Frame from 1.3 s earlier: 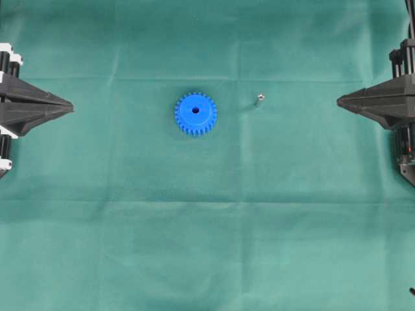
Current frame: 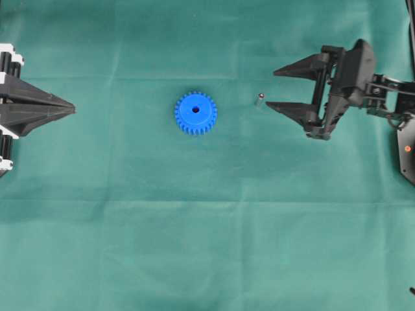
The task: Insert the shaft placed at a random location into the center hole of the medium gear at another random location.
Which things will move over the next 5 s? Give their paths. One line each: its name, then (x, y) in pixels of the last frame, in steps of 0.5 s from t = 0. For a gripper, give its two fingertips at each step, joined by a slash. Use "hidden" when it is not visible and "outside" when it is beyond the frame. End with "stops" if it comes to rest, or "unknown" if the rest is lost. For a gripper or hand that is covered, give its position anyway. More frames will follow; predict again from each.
small metal shaft: (260, 100) (260, 100) (260, 99) (260, 96) (261, 90) (262, 85) (241, 88) (204, 96) (194, 97) (193, 101) (194, 103)
robot's right gripper: (265, 105)/(272, 70) (253, 110)/(261, 78) (255, 100)/(258, 89) (255, 97)/(257, 92) (259, 83)/(260, 77) (261, 82)/(262, 76) (237, 89)/(238, 83) (198, 97)/(198, 91) (184, 98)/(185, 92) (185, 99)/(186, 94) (186, 103)/(187, 97)

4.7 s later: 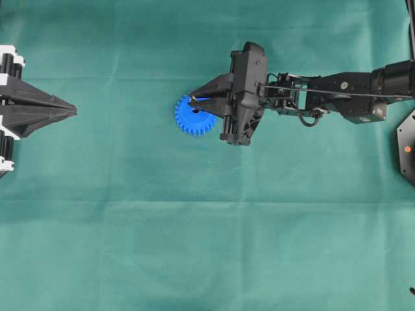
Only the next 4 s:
robot's right gripper: (186, 101)/(187, 96) (186, 103)/(187, 97) (186, 98)/(187, 92) (187, 101)/(188, 95) (191, 106)/(192, 100) (192, 109)/(193, 103) (192, 110)/(192, 103) (187, 118)/(192, 85) (193, 112)/(199, 77)

